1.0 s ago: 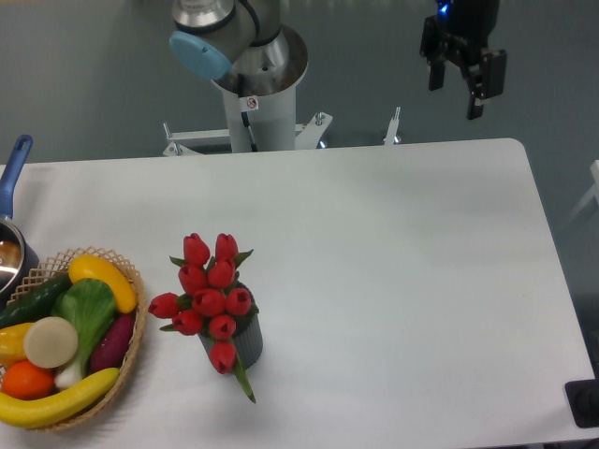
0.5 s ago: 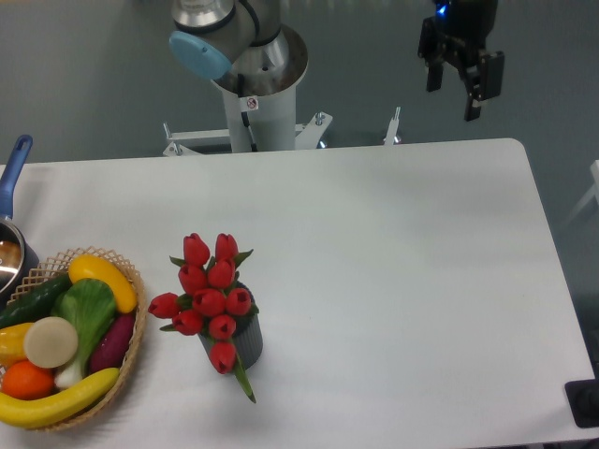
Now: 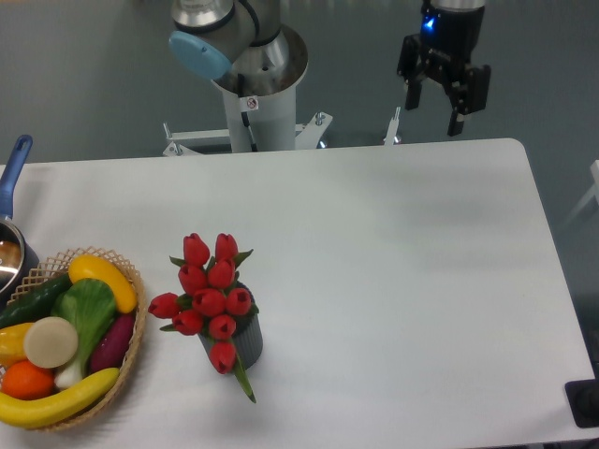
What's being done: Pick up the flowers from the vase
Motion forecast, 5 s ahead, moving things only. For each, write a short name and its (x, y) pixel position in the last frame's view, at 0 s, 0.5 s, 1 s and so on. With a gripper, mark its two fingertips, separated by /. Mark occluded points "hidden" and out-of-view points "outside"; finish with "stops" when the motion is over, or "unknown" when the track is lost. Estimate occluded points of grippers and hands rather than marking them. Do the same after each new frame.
gripper: (449, 134)/(410, 110) (425, 153)/(377, 131) (386, 192)/(335, 165) (354, 228)/(305, 200) (310, 265)/(265, 231) (281, 284)/(241, 245) (258, 311)/(222, 268) (252, 316)/(217, 273) (242, 320)/(206, 275) (236, 328)/(198, 283) (229, 331)/(198, 293)

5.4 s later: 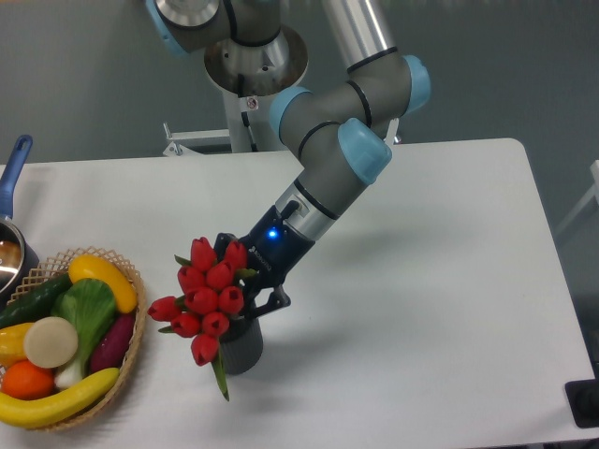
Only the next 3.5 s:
red tulip bouquet: (208, 303) (215, 295) (216, 275) (220, 256) (228, 237) (271, 220) (353, 210) (417, 202)
gripper: (221, 324)/(205, 305) (228, 320)/(212, 302) (220, 301)/(201, 282) (220, 288)/(198, 269) (228, 274)/(202, 253) (260, 263)/(231, 243) (392, 247)/(361, 233) (408, 249)/(377, 236)

